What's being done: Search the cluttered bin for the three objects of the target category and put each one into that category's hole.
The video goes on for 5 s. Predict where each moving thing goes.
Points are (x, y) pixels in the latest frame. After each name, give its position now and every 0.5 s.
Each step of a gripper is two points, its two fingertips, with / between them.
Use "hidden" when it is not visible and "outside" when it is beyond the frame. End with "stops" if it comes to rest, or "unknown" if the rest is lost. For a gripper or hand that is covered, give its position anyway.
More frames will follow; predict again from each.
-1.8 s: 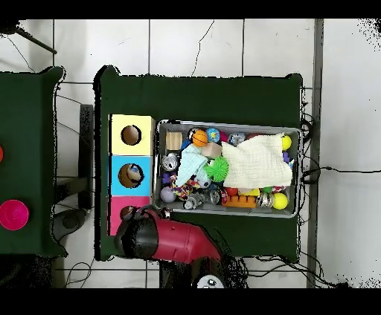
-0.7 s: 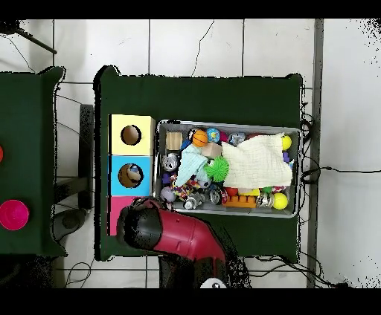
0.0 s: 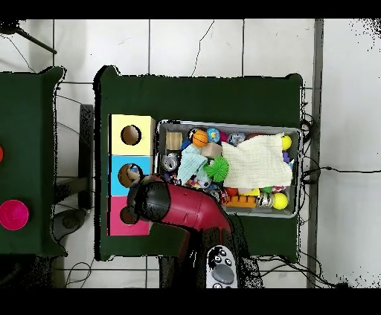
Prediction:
polka-dot cloth: (186, 186) hidden hidden hidden hidden (187, 185) (188, 185) (188, 185) (185, 186) (182, 191) (203, 189)
light blue cloth: (192, 165) (192, 165) (192, 165) (192, 165) (192, 165) (193, 165) (194, 166) (194, 166) (193, 166) (195, 167) (207, 163)
gripper: (157, 179)/(170, 180) (158, 167)/(171, 168) (166, 158)/(178, 160) (183, 162)/(195, 165) (180, 170)/(191, 173) (173, 175)/(184, 177) (176, 175)/(187, 177) (186, 173)/(186, 173) (178, 173)/(178, 173) (177, 179)/(177, 179) (211, 172)/(211, 172)

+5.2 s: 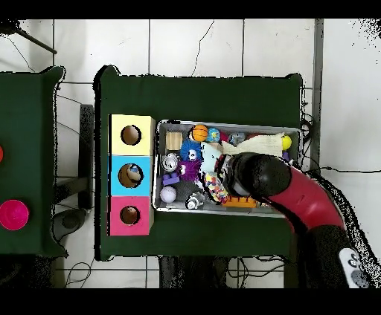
polka-dot cloth: (218, 187) (226, 179) (225, 176) (223, 175) (223, 175) (223, 174) (224, 172) (224, 171) (225, 172) (228, 174) (228, 174)
gripper: (228, 166)/(228, 166) (244, 156)/(244, 156) (233, 154)/(233, 154) (224, 151)/(235, 155) (221, 153)/(232, 156) (216, 157)/(228, 160) (213, 163)/(225, 165) (210, 171)/(222, 172) (210, 171)/(222, 173) (220, 178)/(231, 181) (223, 183)/(234, 185)

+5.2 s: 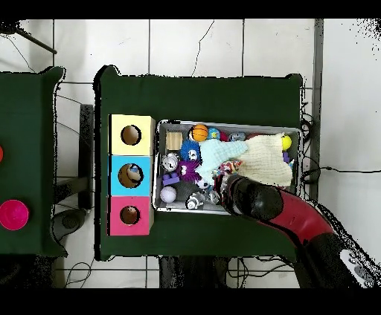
polka-dot cloth: (228, 174) (225, 172) (225, 173) (226, 173) (218, 170) (193, 166) (185, 164) (190, 163) (206, 170) (220, 180) (220, 180)
light blue cloth: (217, 158) (217, 158) (217, 158) (217, 158) (212, 157) (181, 159) (168, 159) (173, 156) (185, 157) (193, 158) (193, 158)
small orange basketball: (200, 133) (200, 133) (200, 133) (200, 133) (199, 133) (196, 136) (198, 140) stops
gripper: (220, 179)/(231, 182) (210, 172)/(221, 175) (217, 175)/(217, 175) (217, 175)/(217, 175) (214, 174)/(214, 174) (186, 175)/(186, 175) (170, 177)/(171, 177) (178, 172)/(178, 172) (196, 171)/(198, 171) (194, 174)/(206, 178) (190, 173)/(202, 177)

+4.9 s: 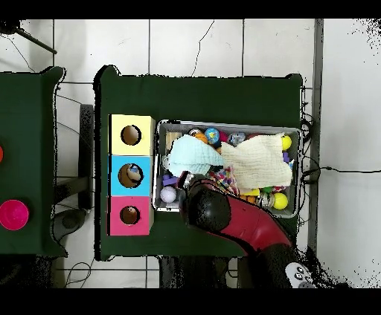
polka-dot cloth: (220, 180) (220, 180) (220, 180) (218, 181) (215, 184) (211, 189) (210, 190) (207, 193) (194, 205) (176, 220) (162, 231)
gripper: (192, 173)/(204, 177) (190, 175)/(202, 179) (204, 181)/(215, 185) (210, 184)/(221, 188) (203, 193)/(214, 195) (190, 199)/(200, 199) (197, 197)/(197, 197) (196, 198)/(196, 198) (181, 215)/(181, 215) (164, 241)/(164, 241) (155, 249)/(155, 249)

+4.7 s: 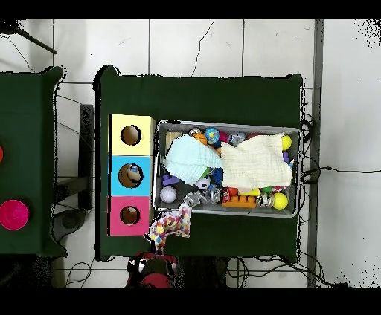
polka-dot cloth: (170, 225) (157, 235) (144, 243) (135, 253) (133, 251) (132, 244) (134, 206) (133, 187) (130, 178) (126, 175) (110, 172)
gripper: (159, 246)/(159, 246) (145, 252)/(145, 252) (133, 261)/(133, 261) (124, 274)/(124, 274) (121, 268)/(121, 268) (115, 252)/(115, 252) (118, 217)/(118, 217) (116, 200)/(116, 200) (112, 189)/(112, 189) (108, 183)/(108, 183) (87, 179)/(87, 179)

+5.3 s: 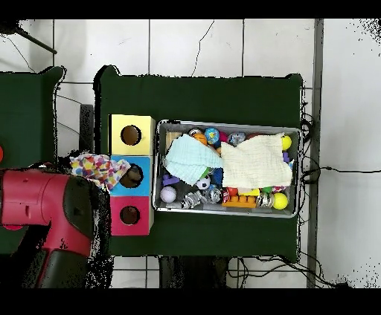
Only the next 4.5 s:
polka-dot cloth: (99, 170) (90, 167) (89, 162) (94, 149) (98, 144) (99, 140) (99, 140) (103, 132) (110, 122) (108, 119)
gripper: (77, 178)/(77, 178) (66, 176)/(66, 176) (65, 171)/(65, 171) (72, 157)/(72, 157) (75, 152)/(75, 152) (76, 148)/(76, 148) (78, 147)/(78, 147) (81, 138)/(81, 138) (93, 128)/(93, 128) (90, 125)/(90, 125)

